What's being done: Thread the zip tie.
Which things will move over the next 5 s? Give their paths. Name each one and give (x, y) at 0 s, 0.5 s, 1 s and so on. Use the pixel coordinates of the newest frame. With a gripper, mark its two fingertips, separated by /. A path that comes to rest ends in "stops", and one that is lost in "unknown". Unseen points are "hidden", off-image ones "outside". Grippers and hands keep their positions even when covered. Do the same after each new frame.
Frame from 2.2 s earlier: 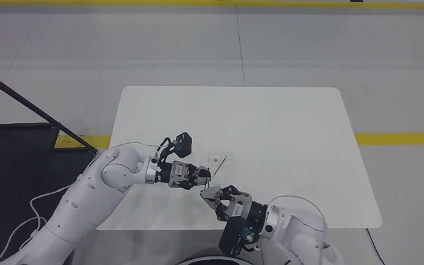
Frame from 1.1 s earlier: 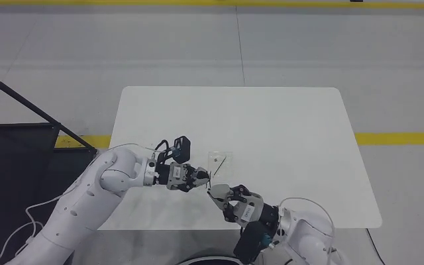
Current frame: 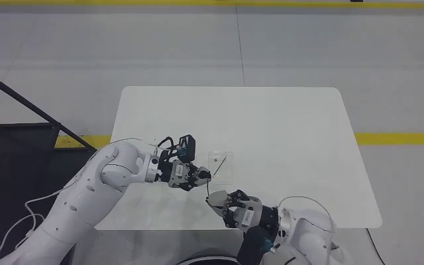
black zip tie: (208, 185) (209, 183) (209, 182) (209, 181) (209, 179) (210, 177) (210, 175) (211, 174) (211, 173) (211, 172) (209, 177)
robot's right gripper: (205, 201)/(205, 201) (206, 196)/(206, 195) (205, 194)/(205, 194) (206, 192)/(206, 191) (207, 186)/(208, 186) (208, 180)/(209, 180) (211, 174)/(212, 174) (213, 171)/(214, 171) (215, 169)/(215, 168) (212, 171)/(213, 170) (204, 183)/(204, 183)

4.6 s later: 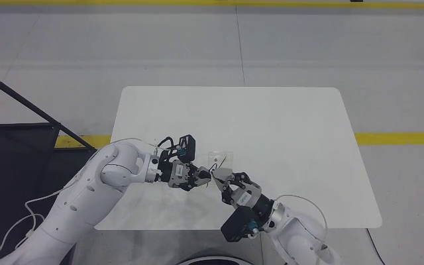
black zip tie: (211, 172) (208, 178) (207, 179) (207, 182) (207, 180) stops
robot's left gripper: (212, 180)/(212, 180) (212, 180)/(212, 180) (212, 180)/(212, 180) (212, 180)/(212, 180) (213, 178)/(213, 178) (213, 173)/(213, 173) (212, 175)/(212, 175) (212, 168)/(212, 168) (213, 173)/(213, 174) (213, 176)/(213, 176) (213, 178)/(213, 178)
robot's right gripper: (211, 172)/(211, 172) (204, 187)/(204, 186) (204, 189)/(204, 189) (199, 196)/(200, 195) (199, 194)/(199, 193) (200, 194)/(200, 193) (202, 188)/(202, 187) (199, 205)/(210, 174) (203, 191)/(213, 171) (205, 184)/(207, 178) (206, 181)/(207, 180)

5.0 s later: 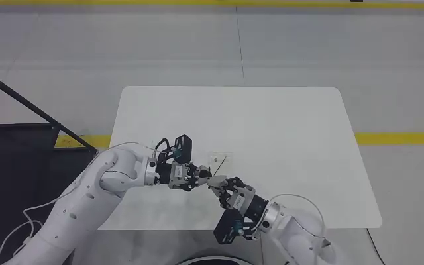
robot's right gripper: (206, 181)/(207, 180) (206, 182)/(206, 181) (207, 179)/(207, 179) (206, 182)/(206, 182) (205, 184)/(205, 184) (207, 182)/(207, 181) (208, 180)/(209, 179) (210, 178)/(210, 177) (212, 176)/(212, 175) (207, 186)/(218, 166) (204, 186)/(210, 174)

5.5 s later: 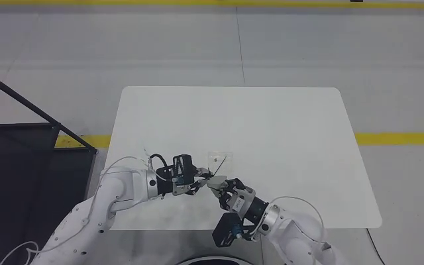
black zip tie: (211, 182) (212, 182) (213, 180) (209, 171) (205, 168) (205, 171) (206, 172) (206, 177) (207, 181) (206, 189) (204, 191)
robot's left gripper: (214, 175)/(215, 175) (215, 176)/(215, 176) (215, 176)/(215, 177) (212, 165)/(212, 166) (210, 163)/(210, 164) (211, 166)/(211, 166) (210, 166)/(210, 166) (207, 158)/(211, 171) (205, 157)/(209, 176) (196, 150)/(198, 178) (194, 147)/(195, 185)
robot's right gripper: (206, 181)/(207, 181) (207, 180)/(207, 180) (207, 178)/(207, 178) (206, 190)/(219, 166) (205, 188)/(214, 165) (203, 180)/(211, 162) (206, 172)/(207, 171) (209, 170)/(209, 170) (212, 167)/(213, 166) (209, 180)/(209, 180) (208, 181)/(209, 180)

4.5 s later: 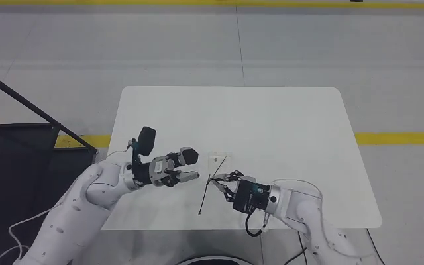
black zip tie: (206, 189) (204, 191) (203, 191) (204, 190) (204, 190) (203, 187) (202, 182) (201, 178) (203, 180) (205, 185) (209, 195)
robot's left gripper: (196, 150)/(198, 178) (194, 147)/(195, 185) (205, 153)/(198, 174) (210, 165)/(206, 176) (212, 170)/(209, 178) (208, 167)/(208, 168) (202, 154)/(202, 154) (199, 150)/(199, 150) (198, 147)/(198, 147) stops
robot's right gripper: (209, 180)/(209, 180) (208, 181)/(209, 180) (207, 183)/(207, 183) (208, 183)/(208, 182) (208, 183)/(208, 182) (208, 183)/(208, 183) (205, 191)/(205, 191) (204, 197)/(204, 196) (206, 201)/(207, 200) (208, 204)/(209, 204) (210, 207)/(210, 207)

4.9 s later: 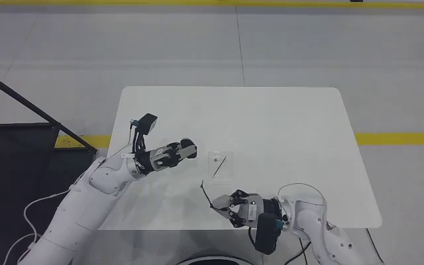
black zip tie: (208, 198) (215, 182) (221, 167) (226, 162) (226, 163) (215, 164) (219, 162) (225, 159) (225, 161) stops
robot's left gripper: (197, 146)/(197, 146) (194, 138)/(190, 152) (179, 133)/(170, 153) (177, 133)/(166, 153) stops
robot's right gripper: (210, 208)/(210, 207) (208, 192)/(208, 192) (235, 175)/(235, 174) (234, 174)/(234, 173) (250, 172)/(250, 172) (235, 171)/(235, 171) (232, 171)/(233, 169) (234, 174)/(235, 168) (234, 176)/(235, 168) (229, 183)/(239, 162) (228, 187)/(259, 153)

